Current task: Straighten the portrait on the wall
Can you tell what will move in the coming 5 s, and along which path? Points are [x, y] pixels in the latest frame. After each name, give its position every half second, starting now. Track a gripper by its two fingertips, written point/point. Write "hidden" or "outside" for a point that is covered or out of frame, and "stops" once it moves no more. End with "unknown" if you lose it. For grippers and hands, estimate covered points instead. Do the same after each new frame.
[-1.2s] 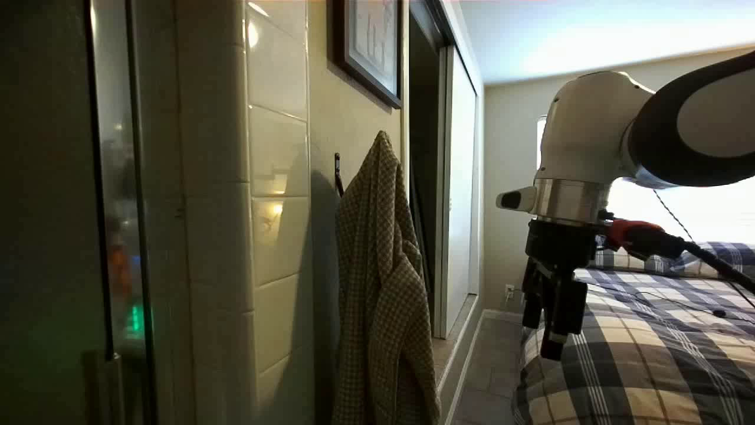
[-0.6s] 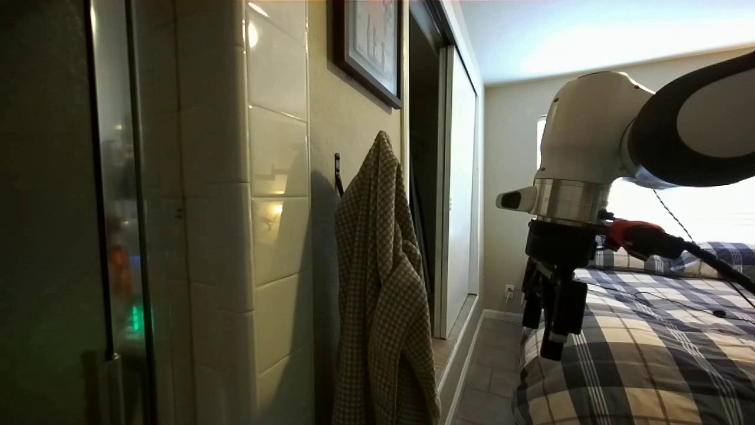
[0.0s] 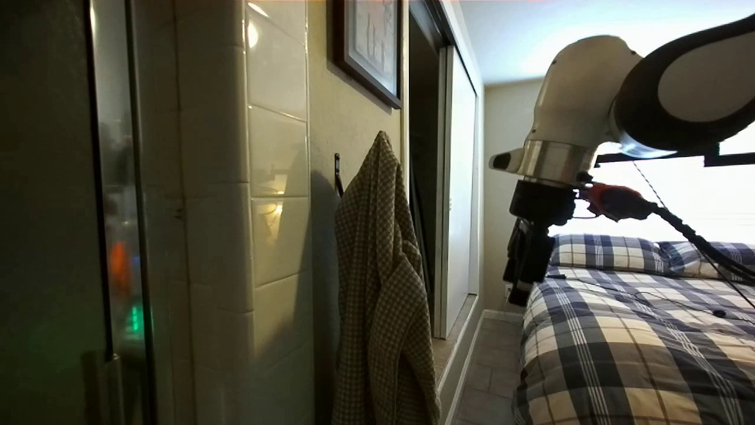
gripper: [509, 283]/[516, 304] [492, 184]/[478, 194] [487, 101]/[460, 105] [484, 96]/[457, 100] [483, 94]/[455, 99] [471, 84]/[441, 82] [435, 63]/[402, 51] [404, 55]/[368, 35] [386, 64]/[349, 42] [376, 72]/[338, 48] [377, 75]/[339, 54]

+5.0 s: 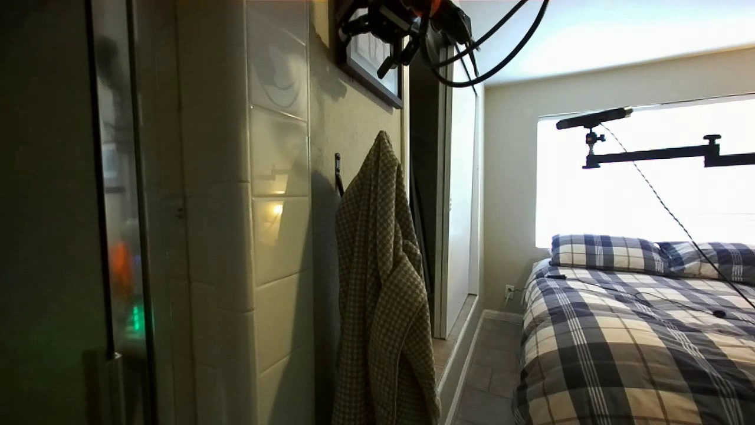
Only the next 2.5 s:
gripper: [377, 75]/[339, 54] [377, 74]/[339, 54] [375, 81]/[338, 59] [415, 78]/[390, 65] [465, 51]/[458, 37] [518, 24]/[522, 8]

